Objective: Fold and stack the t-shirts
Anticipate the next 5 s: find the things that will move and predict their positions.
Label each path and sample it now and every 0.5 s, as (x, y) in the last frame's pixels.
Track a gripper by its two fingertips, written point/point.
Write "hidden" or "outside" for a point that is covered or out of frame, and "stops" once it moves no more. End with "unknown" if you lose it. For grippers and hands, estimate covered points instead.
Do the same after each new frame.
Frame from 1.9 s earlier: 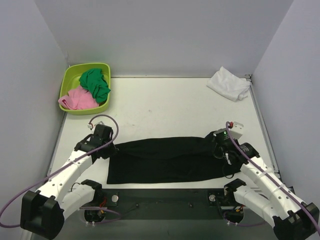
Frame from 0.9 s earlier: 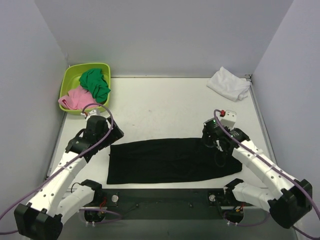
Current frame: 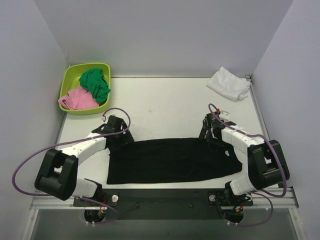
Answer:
black t-shirt: (173, 160) (172, 152) (171, 146) (170, 146) (170, 146) (170, 146) (170, 146) (170, 146) (169, 146) stops
robot's left gripper: (119, 148)/(132, 141) (119, 136)/(131, 128) (116, 129)/(126, 120) (115, 126)/(127, 117) (121, 141)/(134, 135) (113, 147)/(127, 140) (108, 148)/(120, 140) (113, 142)/(115, 140) (112, 139)/(112, 139) (111, 139)/(111, 139) (103, 153)/(116, 144)
robot's right gripper: (204, 139)/(218, 144) (208, 135)/(222, 142) (209, 128)/(222, 135) (197, 120)/(213, 124) (193, 128)/(210, 131) (194, 134)/(210, 137) (195, 136)/(211, 138) (196, 139)/(212, 141) stops

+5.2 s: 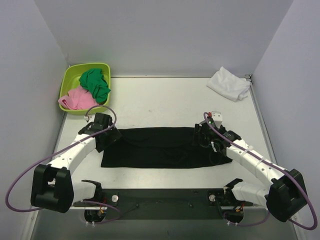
robot's left gripper: (106, 147)/(119, 138) (111, 138)/(124, 129) (111, 139)/(124, 130) (111, 141)/(124, 131) (113, 141)/(126, 132) (115, 138)/(128, 130) (127, 131)/(138, 123) (130, 134)/(141, 126) (127, 132)/(138, 124) (124, 132)/(135, 123) (123, 126)/(135, 118)
robot's right gripper: (196, 141)/(212, 143) (197, 147)/(211, 149) (201, 151)/(202, 151) (191, 167)/(210, 165) (203, 141)/(222, 147) (203, 131)/(220, 138) (201, 124)/(217, 133) (203, 129)/(218, 138) (205, 126)/(219, 136) (206, 123)/(221, 131) (188, 127)/(204, 131)

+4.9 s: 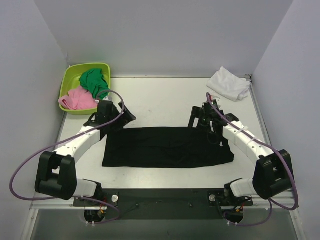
robot's left gripper: (124, 126)/(135, 118) (120, 133)/(132, 125) (119, 134)/(132, 126) (119, 133)/(131, 125) (119, 135)/(131, 127) stops
robot's right gripper: (189, 125)/(206, 130) (182, 141)/(194, 142) (186, 144)/(194, 144) (191, 146)/(192, 147) (184, 158)/(186, 158) (181, 156)/(198, 154) (200, 148)/(217, 149) (205, 147)/(206, 147) (201, 150)/(202, 150) (199, 161)/(200, 161) (200, 171)/(202, 171)

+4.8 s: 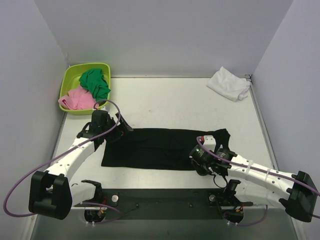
black t-shirt: (168, 149) (168, 149) (168, 149) (168, 149) (162, 142) (157, 133) (155, 128) (157, 129) (165, 131) (175, 137) (180, 140)
robot's left gripper: (120, 137)/(132, 129) (120, 136)/(132, 128) (119, 133)/(131, 125) (118, 134)/(131, 126) (118, 134)/(131, 127) (119, 136)/(132, 129) (123, 139)/(135, 133) (125, 149)/(138, 143) (142, 162)/(156, 158) (176, 172)/(192, 172) (170, 153)/(185, 154)
robot's right gripper: (200, 170)/(201, 170) (198, 144)/(217, 149) (200, 133)/(217, 142) (196, 130)/(212, 139) (190, 114)/(204, 123) (172, 88)/(183, 98) (177, 79)/(188, 89) (190, 81)/(204, 88) (198, 91)/(213, 98) (198, 106)/(214, 113) (194, 129)/(212, 134)

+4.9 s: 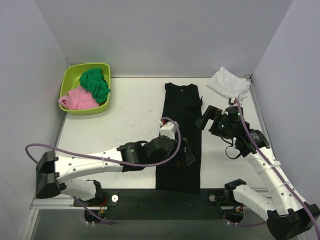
black t-shirt: (180, 140) (180, 140) (180, 140) (180, 140) (177, 136) (173, 131) stops
robot's left gripper: (178, 156)/(194, 158) (140, 173)/(156, 174) (139, 168)/(154, 167) (135, 166)/(150, 165) (133, 163)/(147, 161) (132, 162)/(147, 159) (133, 166)/(147, 164) (143, 169)/(157, 168) (147, 170)/(157, 168) (152, 167)/(152, 167) (150, 168)/(150, 168)
robot's right gripper: (196, 122)/(213, 128) (191, 150)/(208, 154) (173, 133)/(190, 138) (167, 130)/(183, 134) (162, 125)/(178, 128) (156, 119)/(171, 121) (166, 114)/(184, 115) (181, 134)/(200, 135) (185, 151)/(204, 151) (185, 159)/(204, 159) (180, 173)/(196, 174)

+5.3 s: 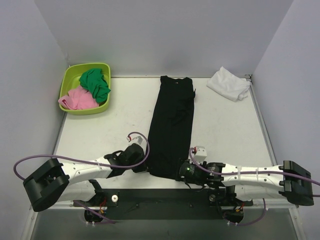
black t-shirt: (172, 130) (172, 130) (172, 130) (170, 132) (168, 134) (170, 124) (171, 120) (171, 119) stops
robot's left gripper: (150, 168)/(150, 168) (151, 167)/(151, 167) (150, 168)/(150, 168) (149, 174)/(149, 174) (151, 176)/(151, 176) (153, 154)/(153, 154) (158, 138)/(158, 138) (156, 129)/(156, 129) (149, 123)/(160, 118) (143, 122)/(156, 117) (140, 149)/(153, 144)
robot's right gripper: (176, 175)/(191, 177) (173, 177)/(185, 179) (177, 176)/(180, 177) (179, 180)/(180, 180) (180, 175)/(182, 175) (188, 152)/(189, 153) (190, 136)/(192, 137) (186, 125)/(188, 126) (181, 117)/(192, 121) (178, 117)/(196, 121) (186, 144)/(203, 147)

